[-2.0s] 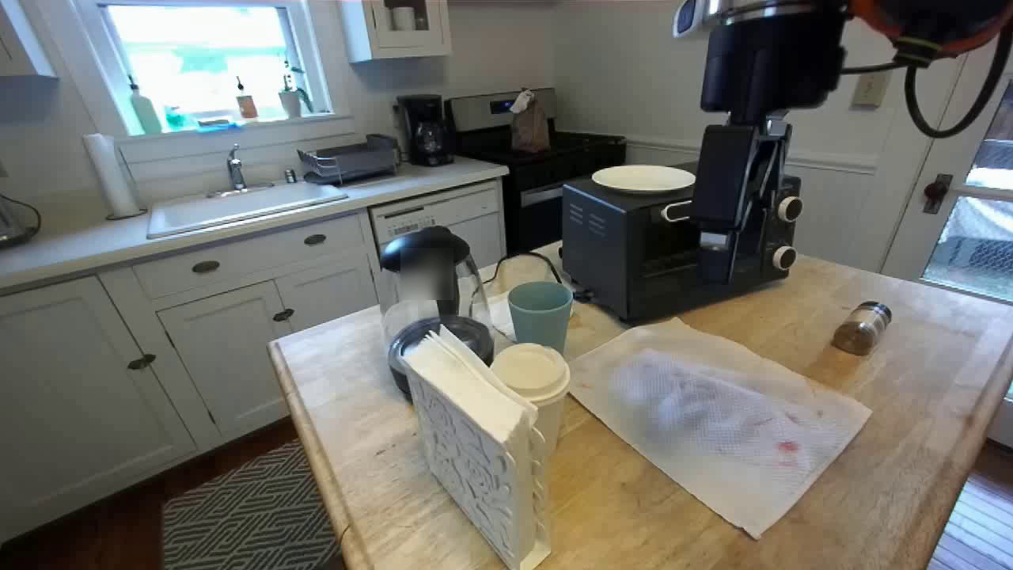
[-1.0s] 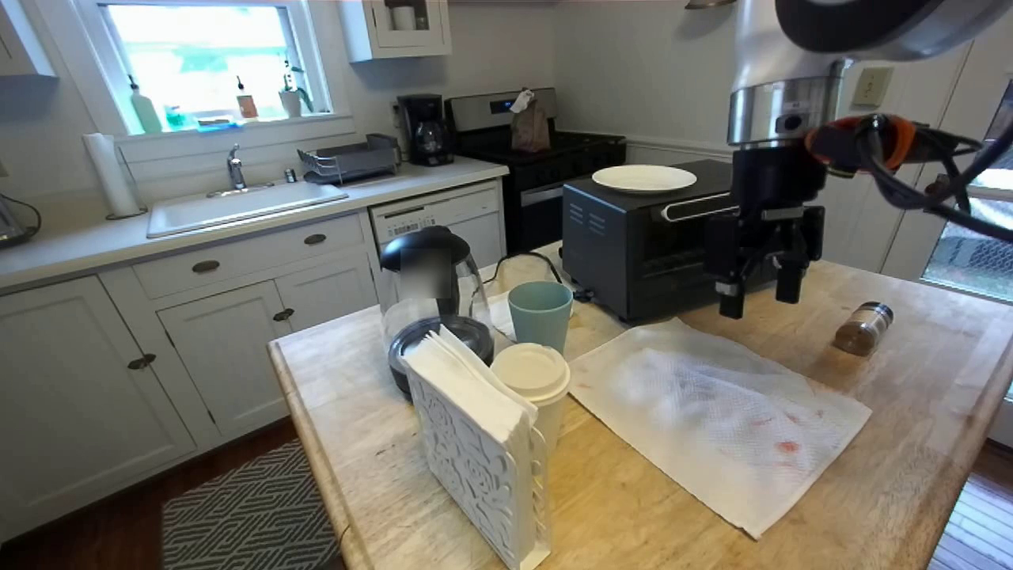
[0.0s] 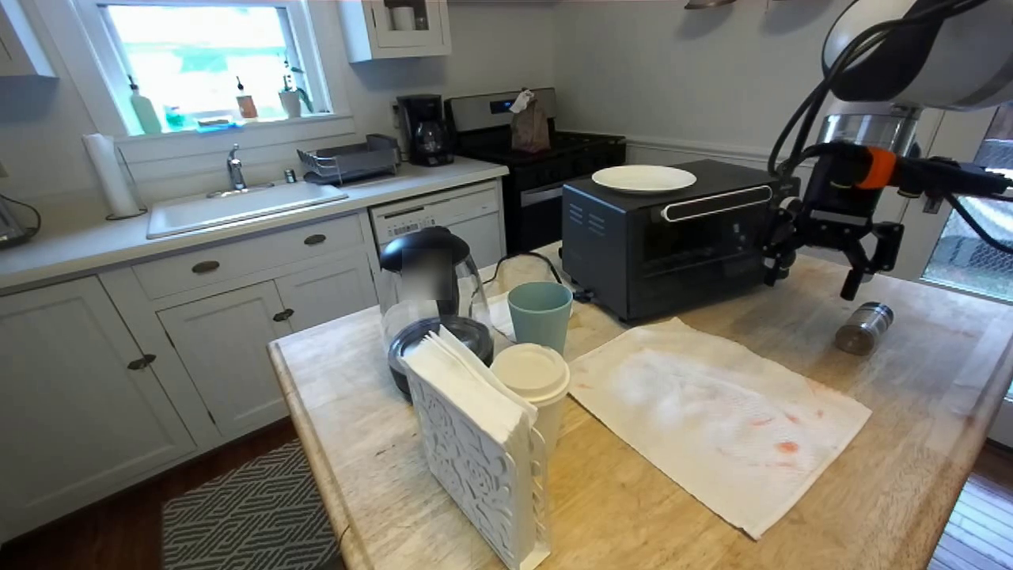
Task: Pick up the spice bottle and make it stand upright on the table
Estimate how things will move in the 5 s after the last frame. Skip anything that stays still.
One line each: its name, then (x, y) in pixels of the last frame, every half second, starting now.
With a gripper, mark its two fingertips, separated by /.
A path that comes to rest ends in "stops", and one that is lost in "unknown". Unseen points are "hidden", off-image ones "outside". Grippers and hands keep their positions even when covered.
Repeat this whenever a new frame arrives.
spice bottle with black cap: (864, 328) (864, 328) (864, 328) (864, 328) (849, 324) (867, 311) (877, 292) (858, 288) stops
gripper: (844, 298)/(773, 286) (871, 305)/(801, 285) (895, 317)/(829, 291) (884, 331)/(820, 307) (860, 339)/(826, 327) (885, 326)/(850, 316) (893, 305)/(858, 295) (877, 300)/(844, 290) (886, 305)/(851, 295) (890, 290)/(856, 280) (877, 296)/(845, 284)

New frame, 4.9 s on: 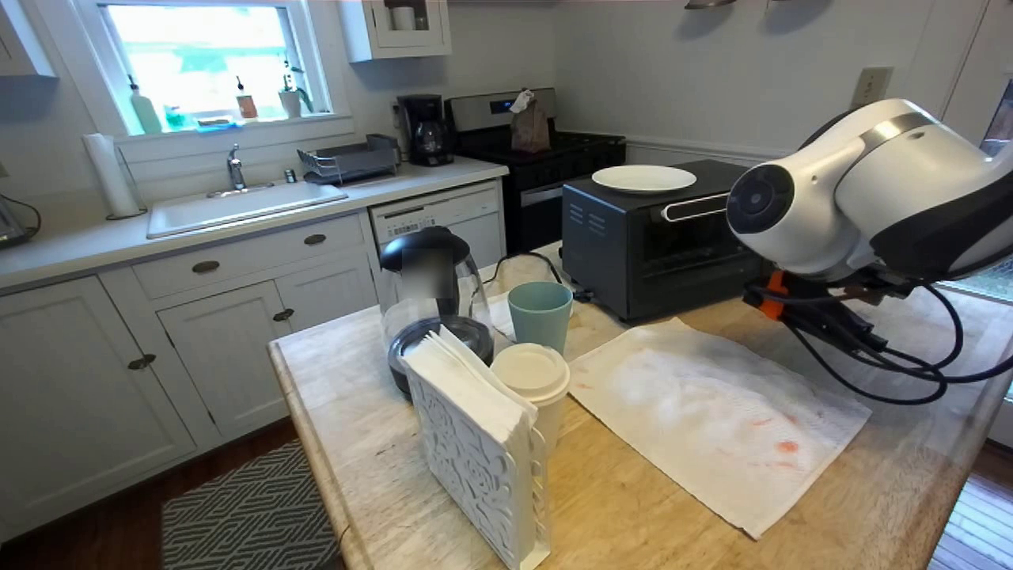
spice bottle with black cap: (863, 282) hidden hidden hidden (804, 316) (801, 321) (801, 320) (801, 319) (802, 316) (811, 299) (820, 293)
gripper: (886, 289)/(853, 277) (851, 308)/(820, 297) (826, 317)/(797, 306) (818, 316)/(788, 307) (822, 325)/(790, 319) (835, 360)/(784, 354) (841, 356)/(775, 344) (831, 337)/(776, 323) (826, 316)/(793, 308) (838, 285)/(805, 278) (850, 274)/(816, 267)

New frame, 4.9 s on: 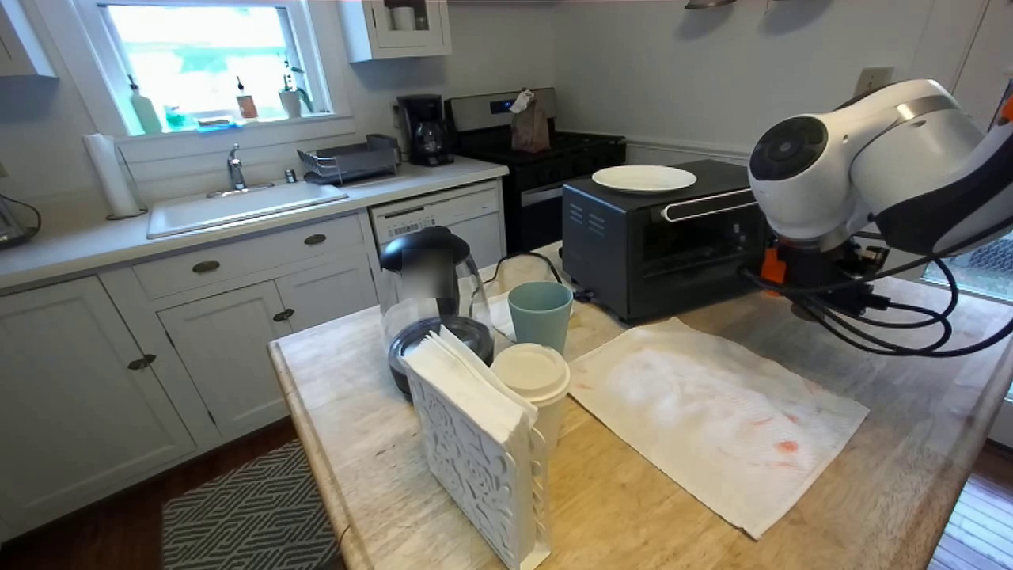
spice bottle with black cap: (815, 295) (833, 290) (847, 287) (850, 293) (850, 304) hidden hidden hidden hidden (845, 302) (845, 302)
gripper: (845, 275)/(811, 268) (862, 272)/(827, 266) (869, 273)/(833, 265) (876, 272)/(840, 263) (880, 276)/(844, 269) (881, 275)/(845, 268) (879, 271)/(844, 264) (877, 270)/(840, 263) (889, 272)/(823, 260) (876, 277)/(812, 263) (895, 259)/(825, 249)

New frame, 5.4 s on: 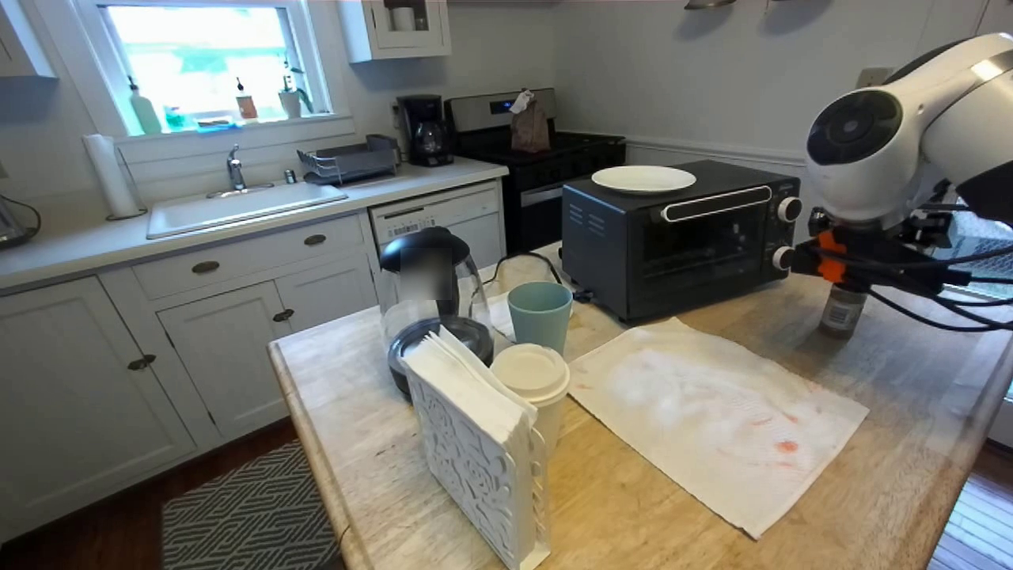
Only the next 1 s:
gripper: (913, 246)/(839, 239) (913, 237)/(839, 229) (933, 257)/(856, 249)

